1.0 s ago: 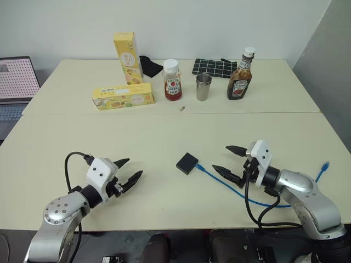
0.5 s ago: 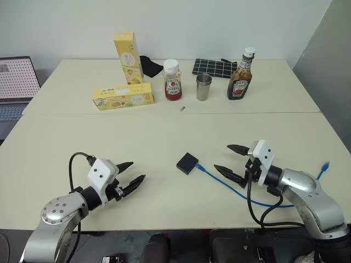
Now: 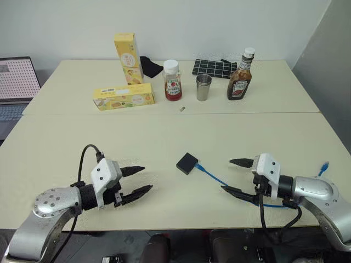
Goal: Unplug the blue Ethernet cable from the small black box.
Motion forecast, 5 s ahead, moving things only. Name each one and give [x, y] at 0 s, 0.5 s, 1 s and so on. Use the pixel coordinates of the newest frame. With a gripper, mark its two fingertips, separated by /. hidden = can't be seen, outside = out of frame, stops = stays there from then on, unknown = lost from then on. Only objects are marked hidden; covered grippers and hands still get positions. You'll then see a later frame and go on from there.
small black box: [187, 164] [187, 164] [187, 164] [186, 156] [169, 157] [160, 157] [158, 157] [165, 159] [166, 164] stops
blue Ethernet cable: [269, 204] [269, 204] [269, 204] [267, 198] [254, 176] [246, 172] [245, 172] [251, 175] [252, 176] stops
left gripper: [145, 168]/[153, 185] [151, 171]/[157, 191] [156, 172]/[160, 193] [147, 166]/[154, 181] [156, 155]/[162, 165] [160, 158]/[165, 166] [159, 158]/[163, 166] [166, 160]/[169, 167] [167, 164]/[171, 173] stops
right gripper: [229, 161]/[220, 186] [217, 162]/[209, 179] [204, 161]/[199, 170] [201, 155]/[200, 159] [184, 147]/[184, 152] [175, 146]/[176, 152] [177, 145]/[177, 155] [192, 143]/[192, 159] [179, 150]/[177, 161] [178, 152]/[177, 162] [179, 155]/[179, 159]

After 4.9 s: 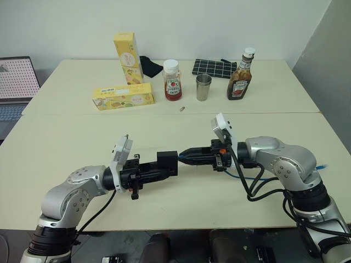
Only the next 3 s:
small black box: [167, 163] [168, 166] [158, 164] [145, 156] [128, 153] [111, 150] [100, 148]
blue Ethernet cable: [251, 178] [251, 179] [254, 186] [266, 180] [264, 179] [263, 178] [262, 178]
left gripper: [168, 163]/[172, 172] [169, 166]/[172, 174] [159, 164]/[163, 172] [146, 157]/[151, 164] [126, 157]/[138, 162] [106, 156]/[124, 160] [94, 163]/[115, 166]
right gripper: [179, 155]/[178, 159] [180, 157]/[180, 161] [201, 147]/[201, 151] [220, 126]/[220, 130] [207, 131]/[204, 140] [193, 135]/[188, 150] [188, 140]/[182, 158]

